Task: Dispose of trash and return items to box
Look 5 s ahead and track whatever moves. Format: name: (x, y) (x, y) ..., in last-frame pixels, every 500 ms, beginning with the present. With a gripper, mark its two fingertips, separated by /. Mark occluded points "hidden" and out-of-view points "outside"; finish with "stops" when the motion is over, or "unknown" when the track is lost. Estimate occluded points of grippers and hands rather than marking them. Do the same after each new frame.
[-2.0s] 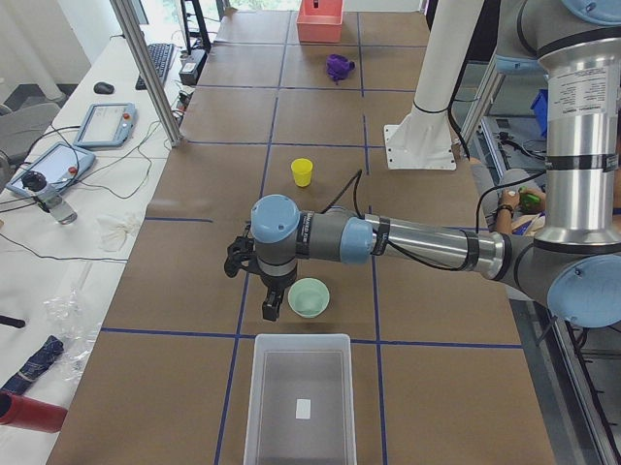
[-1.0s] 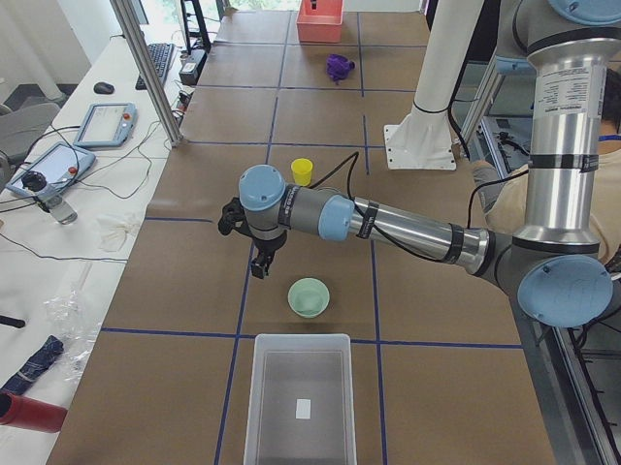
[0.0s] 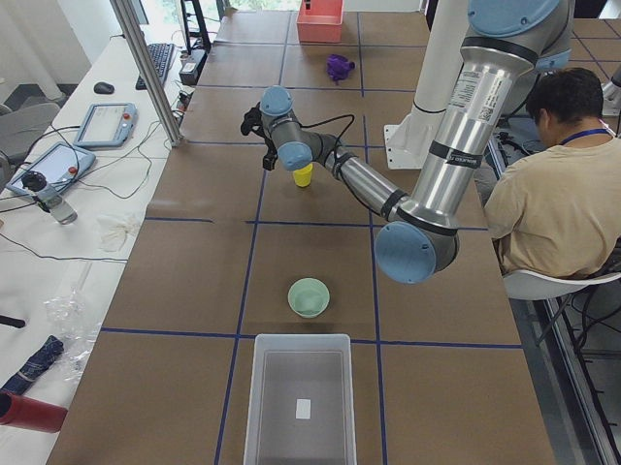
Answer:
yellow cup: (302, 171) (302, 171) hidden hidden hidden hidden (300, 164) (288, 191) (275, 236) (261, 282) (277, 328)
robot's left gripper: (272, 169)/(284, 148) (294, 181)/(303, 161) (299, 186)/(308, 166) (295, 187)/(306, 168) (290, 190)/(301, 172) (294, 187)/(300, 178) (296, 173)/(297, 172) (275, 164)/(275, 164) (260, 212)/(261, 211) (253, 284)/(253, 283) (280, 352)/(280, 350)

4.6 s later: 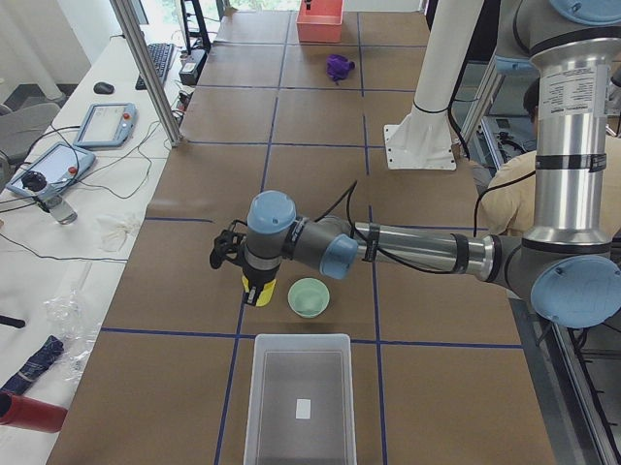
yellow cup: (259, 289) (280, 334) (295, 367) hidden (299, 373) stops
crumpled purple cloth: (339, 67) (339, 67) (339, 67) (339, 67) (339, 67) (339, 67) (339, 67) (339, 67) (335, 61) (320, 39) (306, 17)
robot's left gripper: (255, 296)/(255, 295) (284, 359)/(284, 358) (289, 380)/(289, 379) (295, 382)/(295, 381) (296, 385)/(298, 375) (275, 351)/(283, 317) (269, 300)/(273, 265) (269, 295)/(273, 261) (268, 290)/(273, 256) (265, 274)/(275, 242) (268, 266)/(277, 237)
robot's right gripper: (309, 13)/(308, 6) (309, 13)/(308, 6) (310, 13)/(308, 7) (311, 15)/(309, 9) (310, 17)/(307, 12) (313, 27)/(311, 25) (324, 57)/(324, 52) (335, 69)/(335, 62) (335, 72)/(335, 69) (324, 45)/(324, 45) (308, 0)/(308, 0)

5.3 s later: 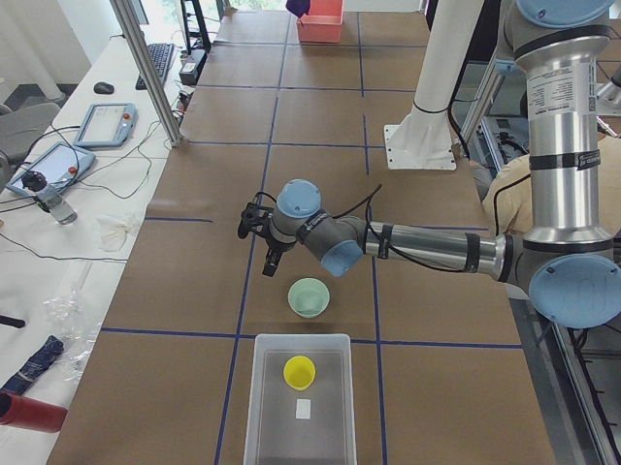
pale green bowl: (309, 297) (309, 297) (309, 297) (309, 297) (309, 297) (307, 295) (305, 292) (299, 291) (271, 304) (265, 376) (267, 407)
crumpled purple cloth: (298, 5) (305, 10) (313, 16) (319, 20) stops
robot's left gripper: (267, 270)/(277, 242) (275, 282)/(284, 254) (286, 292)/(295, 265) (297, 289)/(303, 263) (306, 293)/(310, 270) (307, 291)/(310, 276) (309, 286)/(309, 284) (304, 272)/(304, 271) (278, 275)/(278, 275) (275, 361)/(275, 361) (287, 409)/(287, 408)
robot's right gripper: outside outside outside outside outside (308, 3)/outside (303, 17)/(305, 14) (303, 21)/(305, 18) (304, 22)/(305, 19) stops

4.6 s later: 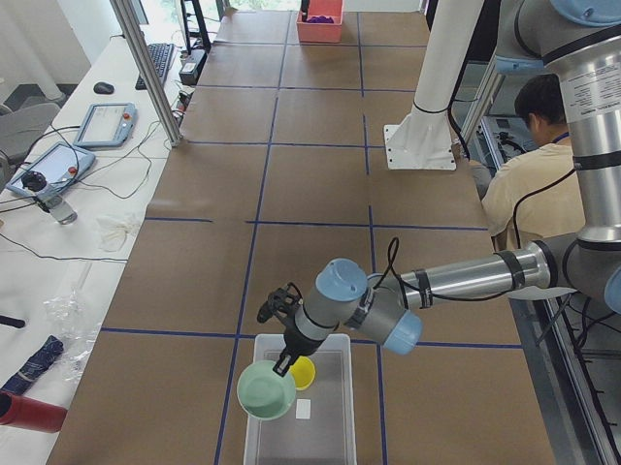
pale green bowl: (266, 389) (268, 410) (269, 430) (275, 436) (280, 436) stops
robot's left gripper: (279, 374)/(279, 373) (284, 411)/(285, 410) (278, 413)/(279, 412) (278, 420)/(286, 405) (267, 393)/(281, 370) (256, 317)/(266, 290) (257, 267)/(265, 242) (259, 278)/(269, 249) (251, 286)/(261, 257) (265, 294)/(275, 265) (274, 299)/(285, 269)

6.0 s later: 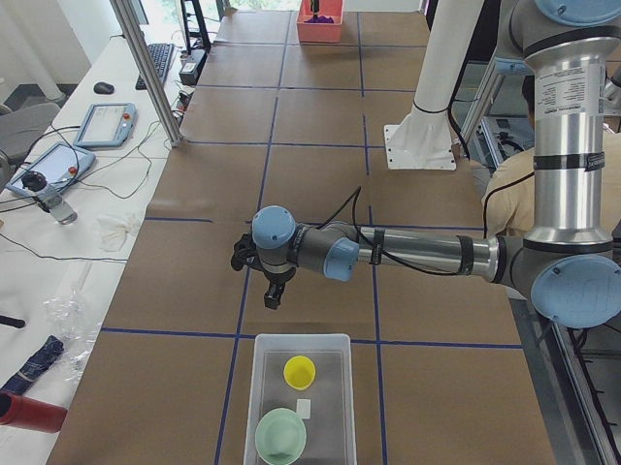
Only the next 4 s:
robot's left gripper: (277, 302)/(288, 273) (277, 306)/(287, 275) (267, 323)/(274, 289) (262, 334)/(269, 299) (262, 335)/(268, 300) (264, 338)/(270, 303) (265, 338)/(271, 303) (264, 336)/(270, 301) (264, 328)/(271, 293)

